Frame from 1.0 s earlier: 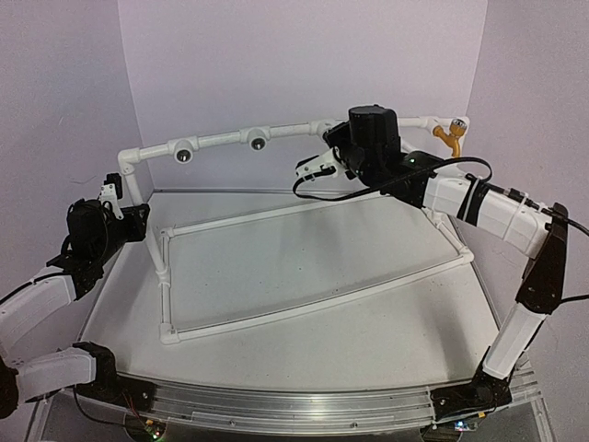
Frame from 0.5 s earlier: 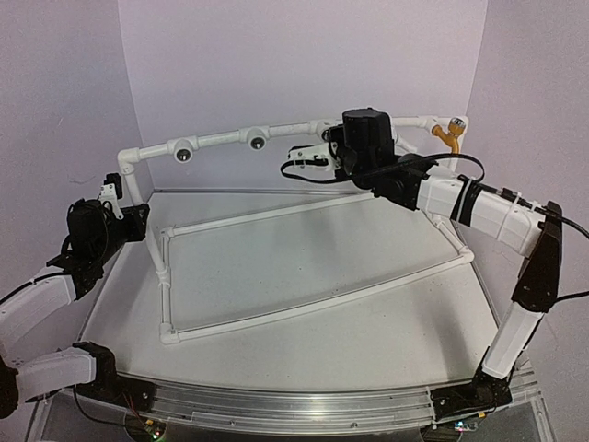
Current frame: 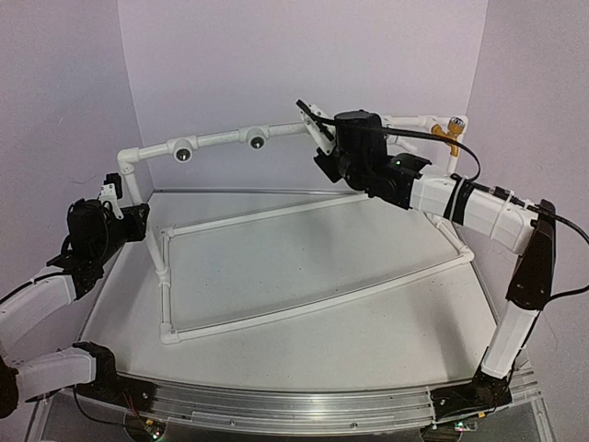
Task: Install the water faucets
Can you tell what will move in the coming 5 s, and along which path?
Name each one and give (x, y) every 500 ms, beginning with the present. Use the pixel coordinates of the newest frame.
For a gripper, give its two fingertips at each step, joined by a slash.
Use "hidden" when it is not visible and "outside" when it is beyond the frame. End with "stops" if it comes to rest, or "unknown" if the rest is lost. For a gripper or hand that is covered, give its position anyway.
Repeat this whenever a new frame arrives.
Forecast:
chrome lever faucet: hidden (333, 151) (333, 150) (332, 150) (331, 150) (331, 149) (331, 147) (330, 146) (328, 141) hidden (336, 138)
robot's right gripper: (327, 147)/(336, 139) (312, 144)/(334, 144) (324, 114)/(357, 109) (331, 139)/(348, 141) (337, 138)/(340, 141) (336, 153)/(363, 147) (341, 169)/(352, 120) (332, 158)/(328, 126) (327, 142)/(328, 134) (323, 145)/(331, 139) (329, 140)/(338, 141)

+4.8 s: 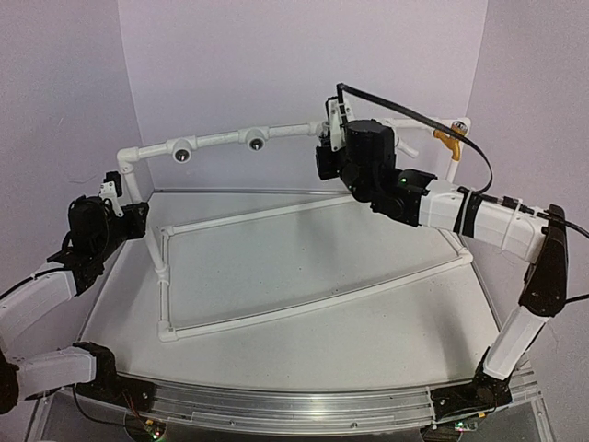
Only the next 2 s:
robot's left gripper: (139, 209)/(147, 207) (140, 209)/(149, 207) (140, 209)/(149, 207) (137, 220)/(158, 211) (110, 204)/(131, 187)
robot's right gripper: (326, 142)/(336, 140) (325, 142)/(348, 144) (339, 180)/(376, 163) (371, 192)/(410, 179) (407, 165)/(448, 159)

